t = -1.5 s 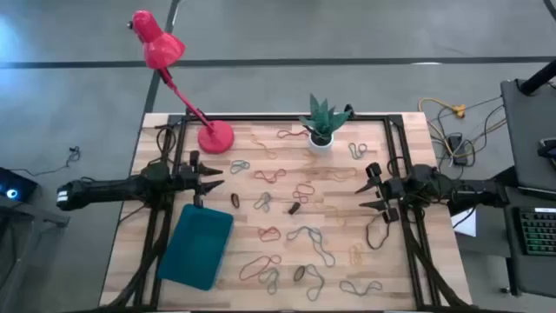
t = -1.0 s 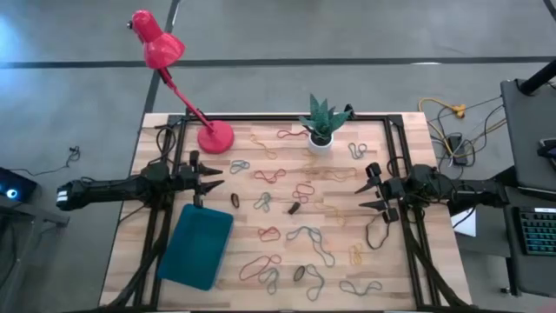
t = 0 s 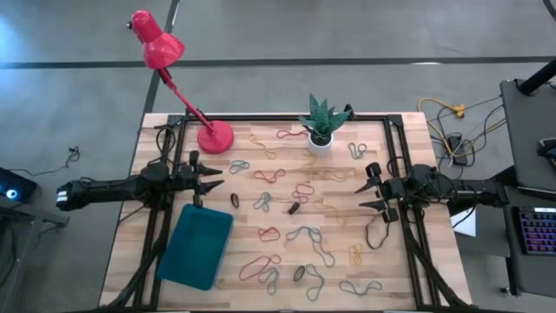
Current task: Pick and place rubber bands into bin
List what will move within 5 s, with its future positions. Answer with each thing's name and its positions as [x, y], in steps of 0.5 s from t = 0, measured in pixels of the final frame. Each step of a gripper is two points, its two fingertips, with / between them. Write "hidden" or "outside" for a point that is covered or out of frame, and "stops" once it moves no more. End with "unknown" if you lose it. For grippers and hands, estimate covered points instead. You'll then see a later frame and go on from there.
robot's left gripper: [225, 174]/[225, 181] [225, 173]/[225, 180] [214, 159]/[212, 162] [202, 154]/[198, 158] [209, 154]/[205, 157] [216, 157]/[213, 161] [219, 159]/[217, 162] [219, 159]/[217, 162] [219, 159]/[217, 162] [220, 159]/[218, 162] [230, 165]/[229, 168]
robot's right gripper: [357, 204]/[353, 194] [362, 179]/[358, 171] [343, 171]/[341, 172] [344, 143]/[342, 140] [330, 173]/[335, 169] [364, 204]/[376, 202] [367, 222]/[379, 221] [361, 234]/[373, 233] [363, 232]/[370, 232] [345, 228]/[345, 228] [302, 189]/[302, 189]

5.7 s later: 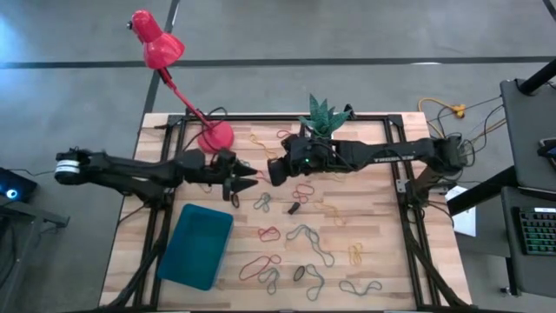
large black rubber band: hidden hidden hidden hidden [235, 183] [211, 204] [195, 232] [193, 254] [189, 263] stops
robot's left gripper: [259, 172]/[259, 181] [269, 171]/[270, 180] [272, 174]/[273, 181] [272, 177]/[272, 177] [254, 179]/[254, 179] [202, 217]/[202, 217] [191, 241]/[191, 241] [189, 244]/[191, 253] [190, 251]/[190, 262] [200, 246]/[199, 258] [216, 203]/[218, 215]
robot's right gripper: [267, 168]/[267, 168] [264, 169]/[264, 169] [263, 169]/[263, 169] [263, 169]/[263, 169] [270, 183]/[275, 179] [277, 185]/[283, 180] [274, 188]/[280, 182] [290, 213]/[292, 202] [315, 243]/[310, 232] [350, 244]/[357, 235] [341, 224]/[349, 217]

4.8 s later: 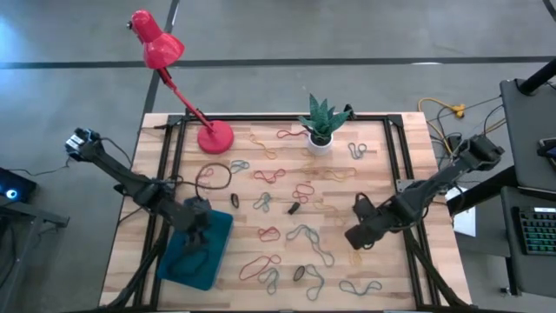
red rubber band: [205, 181] hidden [205, 181] [205, 181] [205, 181] [205, 181] [219, 176] [195, 203] [199, 214] [203, 224] [205, 233]
robot's left gripper: [213, 226]/[213, 239] [212, 184]/[218, 192] [200, 170]/[207, 177] [200, 172]/[206, 179] [202, 175]/[204, 180] [207, 179]/[207, 179] [219, 174]/[219, 174] [184, 210]/[184, 210] [201, 219]/[201, 219] [196, 232]/[197, 235] [217, 204]/[219, 213]
robot's right gripper: [354, 235]/[362, 229] [336, 213]/[343, 206] [335, 211]/[342, 203] [334, 211]/[342, 204] [334, 210]/[342, 204] [333, 210]/[341, 203] [331, 206]/[339, 198] [327, 200]/[334, 193] [327, 200]/[334, 193] [326, 198]/[334, 191] [317, 195]/[321, 185]

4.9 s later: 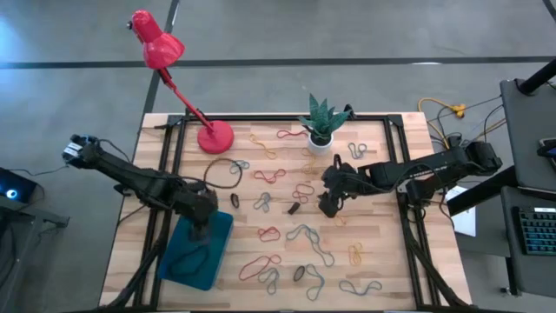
teal rubber band: [239, 166] [239, 166] [239, 166] [239, 166] [239, 166] hidden [199, 203] hidden hidden hidden hidden
robot's left gripper: [214, 212]/[215, 221] [233, 170]/[238, 176] [237, 161]/[241, 168] [237, 163]/[240, 170] [240, 170]/[240, 170] [236, 175]/[236, 175] [196, 211]/[196, 211] [193, 227]/[193, 227] [200, 231]/[204, 242] [202, 232]/[205, 244] [205, 230]/[209, 241]
robot's right gripper: [318, 196]/[323, 187] [312, 183]/[317, 174] [317, 184]/[324, 176] [317, 183]/[323, 176] [316, 183]/[323, 176] [313, 182]/[319, 175] [306, 190]/[312, 182] [309, 208]/[308, 197] [299, 216]/[294, 205] [298, 217]/[292, 206] [295, 211]/[293, 205]

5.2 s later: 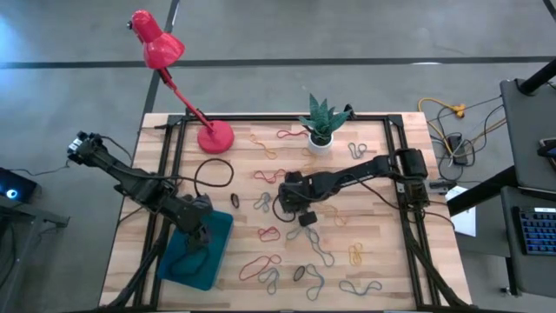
small black band: hidden [261, 204] [250, 199] [243, 196] [244, 196] [244, 198] [243, 202] [242, 204] hidden hidden hidden
robot's left gripper: [205, 231]/[209, 242] [213, 218]/[217, 229] [230, 187]/[234, 201] [242, 186]/[245, 201] [247, 194]/[248, 200] [249, 195]/[249, 199] [246, 198]/[246, 198] [233, 204]/[233, 204] [202, 243]/[202, 243] [201, 236]/[206, 243] [201, 233]/[204, 243]
robot's right gripper: [292, 201]/[292, 201] [264, 202]/[264, 202] [246, 197]/[246, 197] [247, 199]/[247, 199] [248, 199]/[248, 199] [249, 199]/[249, 199] [252, 200]/[252, 200] [257, 201]/[258, 191] [279, 205]/[280, 193] [304, 217]/[297, 205] [303, 239]/[298, 226]

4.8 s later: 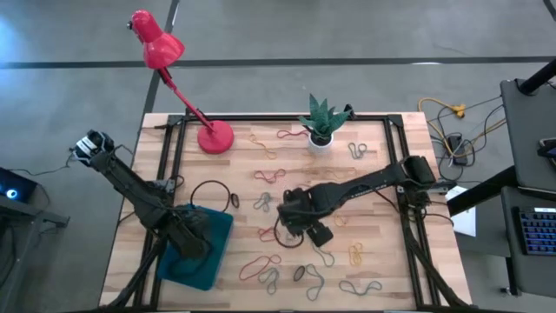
dark oval band: [299, 273] hidden hidden hidden hidden hidden [243, 227] [244, 223] [243, 216] stops
robot's left gripper: [199, 233]/[204, 243] [213, 238]/[214, 249] [218, 242]/[220, 253] [223, 242]/[224, 254] [223, 242]/[225, 253] [223, 242]/[225, 253] [233, 221]/[235, 234] [242, 212]/[243, 226] [243, 214]/[244, 228] [246, 212]/[247, 222] [246, 209]/[247, 220]
robot's right gripper: [307, 229]/[300, 217] [310, 268]/[304, 254] [307, 281]/[301, 267] [306, 274]/[300, 262] [304, 271]/[301, 265] [296, 264]/[296, 264] [258, 234]/[258, 234] [253, 223]/[253, 223] stops

